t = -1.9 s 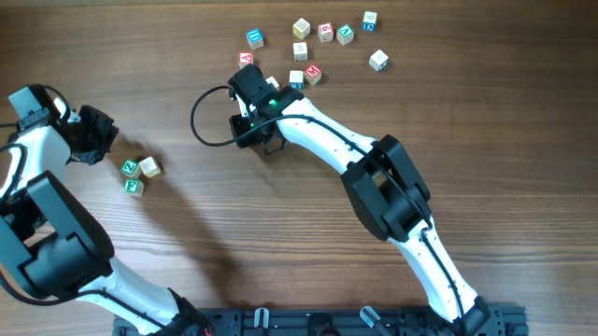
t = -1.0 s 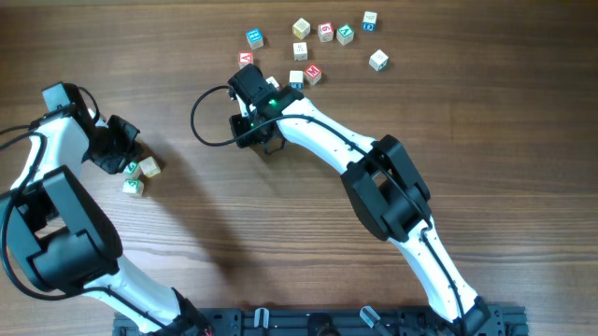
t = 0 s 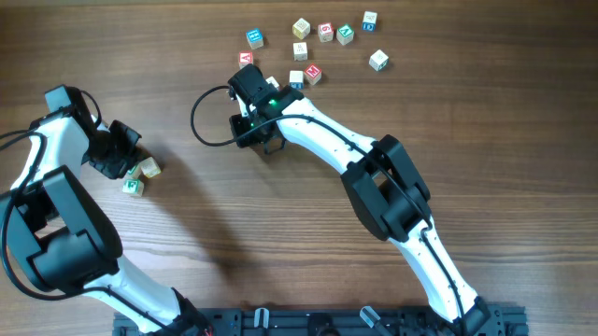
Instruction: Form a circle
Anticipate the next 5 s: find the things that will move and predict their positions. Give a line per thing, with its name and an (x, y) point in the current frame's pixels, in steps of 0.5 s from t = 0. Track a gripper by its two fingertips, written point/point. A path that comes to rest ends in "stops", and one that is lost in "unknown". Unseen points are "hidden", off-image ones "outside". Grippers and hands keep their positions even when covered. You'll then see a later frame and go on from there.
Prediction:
robot's left gripper: (145, 156)/(145, 156) (145, 156)/(145, 156) (130, 141)/(130, 141) (97, 140)/(97, 140) (98, 188)/(108, 178) (76, 186)/(115, 147) (73, 150)/(102, 120) stops
robot's right gripper: (242, 137)/(245, 136) (242, 137)/(245, 136) (242, 137)/(245, 136) (244, 135)/(247, 134) (295, 119)/(296, 119) (275, 122)/(311, 112) (214, 115)/(214, 115) (174, 153)/(174, 153) (164, 165)/(164, 165) (165, 159)/(166, 160) (160, 161)/(161, 161)

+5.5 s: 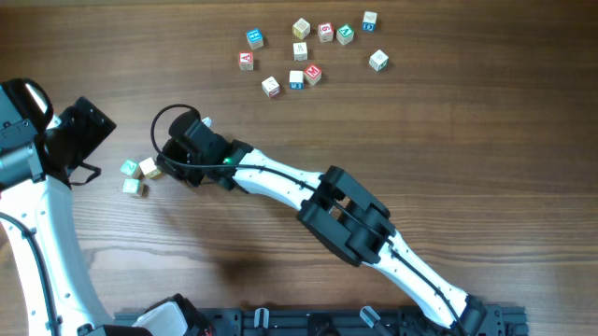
robot's left gripper: (70, 150)/(103, 116) (70, 150)/(103, 116) (70, 150)/(103, 116) (67, 151)/(102, 116) (102, 170)/(142, 143) (137, 153)/(185, 147) (97, 187)/(154, 178) (131, 196)/(173, 195) (116, 194)/(156, 196) (117, 183)/(150, 186) (123, 186)/(156, 189)
robot's right gripper: (158, 165)/(158, 165) (158, 166)/(158, 166) (159, 167)/(159, 168) (161, 155)/(161, 156) (208, 100)/(240, 121) (268, 130)/(308, 133) (315, 108)/(356, 109) stops

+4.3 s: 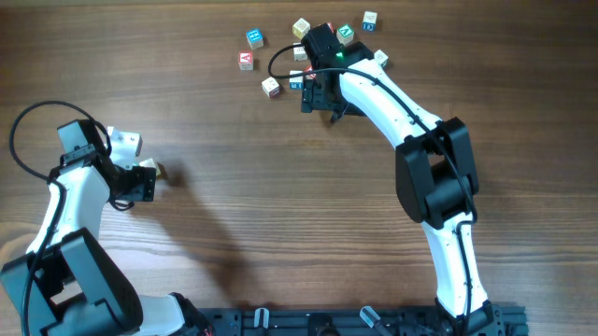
robot's left gripper: (115, 183)/(151, 186) (121, 185)/(153, 188) (126, 187)/(155, 189) (131, 191)/(155, 193) (133, 192)/(154, 194) (134, 194)/(154, 193) (133, 193)/(153, 191) (134, 193)/(151, 190) (135, 188)/(151, 186) stops

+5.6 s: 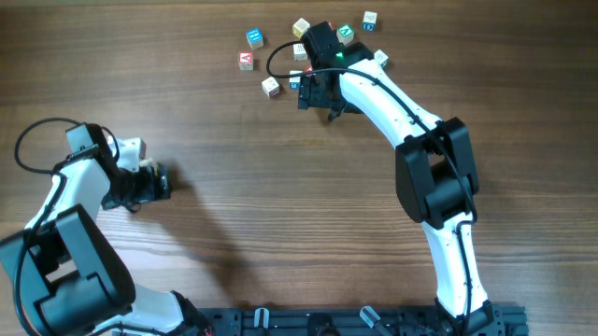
robot's left gripper: (132, 195)/(171, 188) (102, 151)/(153, 147) (85, 115)/(129, 102) (19, 163)/(34, 122) (82, 185)/(82, 185) (125, 206)/(125, 206) (125, 221)/(125, 221) (142, 213)/(142, 213) (127, 217)/(127, 217) (120, 208)/(120, 208) (136, 200)/(136, 200)
robot's right gripper: (310, 101)/(351, 103) (307, 99)/(345, 101) (282, 115)/(282, 115) (204, 153)/(204, 153) (218, 129)/(219, 129) (277, 117)/(278, 116) (325, 103)/(326, 103) (314, 104)/(317, 104) (311, 99)/(314, 99) (302, 83)/(306, 84) (302, 83)/(307, 83)

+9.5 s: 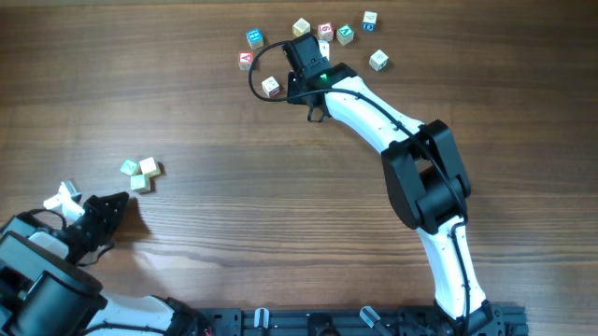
robot's left gripper: (128, 195)/(128, 195) (124, 195)/(124, 195) (124, 195)/(124, 195) (109, 196)/(109, 196) stops
robot's right gripper: (304, 87)/(309, 87) (304, 87)/(309, 87) (292, 90)/(292, 90) (188, 111)/(188, 111) (185, 118)/(186, 118) (174, 145)/(174, 146) (157, 153)/(157, 153) (160, 156)/(160, 156) (155, 154)/(155, 155) stops

